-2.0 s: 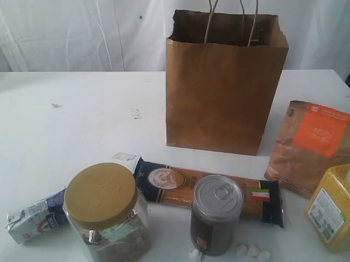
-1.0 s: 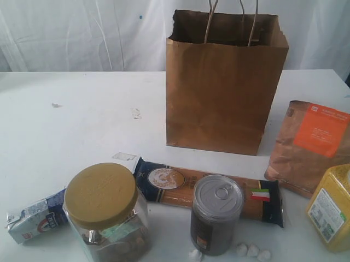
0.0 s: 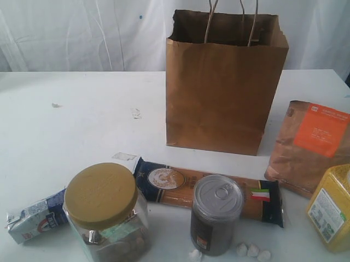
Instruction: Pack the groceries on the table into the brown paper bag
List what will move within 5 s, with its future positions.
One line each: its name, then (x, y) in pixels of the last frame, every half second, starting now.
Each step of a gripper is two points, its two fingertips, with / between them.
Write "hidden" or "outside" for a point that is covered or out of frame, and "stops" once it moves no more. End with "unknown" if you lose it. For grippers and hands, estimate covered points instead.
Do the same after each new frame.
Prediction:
robot's right gripper: outside outside outside (349, 156)/outside (333, 153)/outside (330, 165)/outside (320, 188)/outside (324, 196)/outside outside outside outside

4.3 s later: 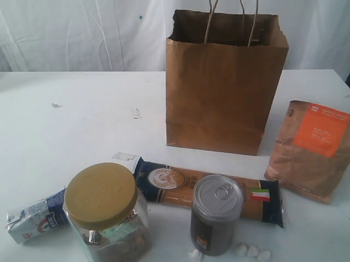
brown paper bag: (224, 82) (224, 82) (224, 82) (224, 82) (226, 81) (228, 81) (230, 79) stops
robot's right gripper: outside outside outside outside outside outside/(295, 7) (259, 17)/(287, 22) (258, 17)/(287, 22) (255, 32)/(286, 32) (265, 4)/(299, 5) outside

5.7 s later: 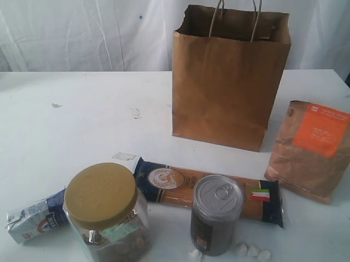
robot's right gripper: outside outside outside outside outside outside outside outside (266, 204)/(266, 204) (230, 198)/(254, 170) (203, 230)/(232, 178)

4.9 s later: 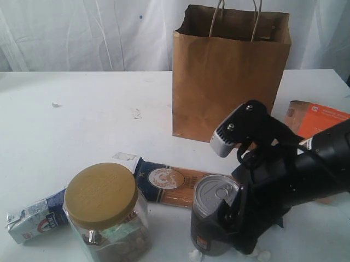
dark can with silver lid: (217, 215) (217, 215) (216, 207) (269, 106) hidden hidden (268, 7) (268, 12) (267, 22) (267, 28) (267, 30)
robot's right gripper: (202, 230)/(234, 180) (202, 232)/(230, 183) (206, 225)/(227, 189) (236, 147)/(274, 117) outside outside outside (248, 0)/outside (246, 20)/(285, 14) (246, 23)/(284, 16) (246, 25)/(285, 18)

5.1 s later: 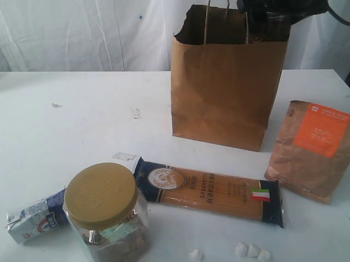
dark can with silver lid: (267, 30) (267, 32) (263, 44) hidden hidden hidden hidden hidden hidden hidden hidden
robot's right gripper: (246, 26)/(285, 19) (246, 29)/(284, 21) (242, 34)/(280, 27) (224, 22)/(261, 19) (230, 24)/(267, 18) outside (213, 42)/(214, 42) (181, 170)/(181, 170) (282, 101)/(282, 101) outside outside

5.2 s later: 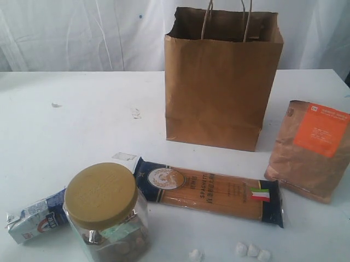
robot's left gripper: outside outside outside outside outside outside outside (0, 103)/(3, 103) (105, 132)/(107, 134) (98, 132)/(99, 134) (46, 157)/(48, 158)

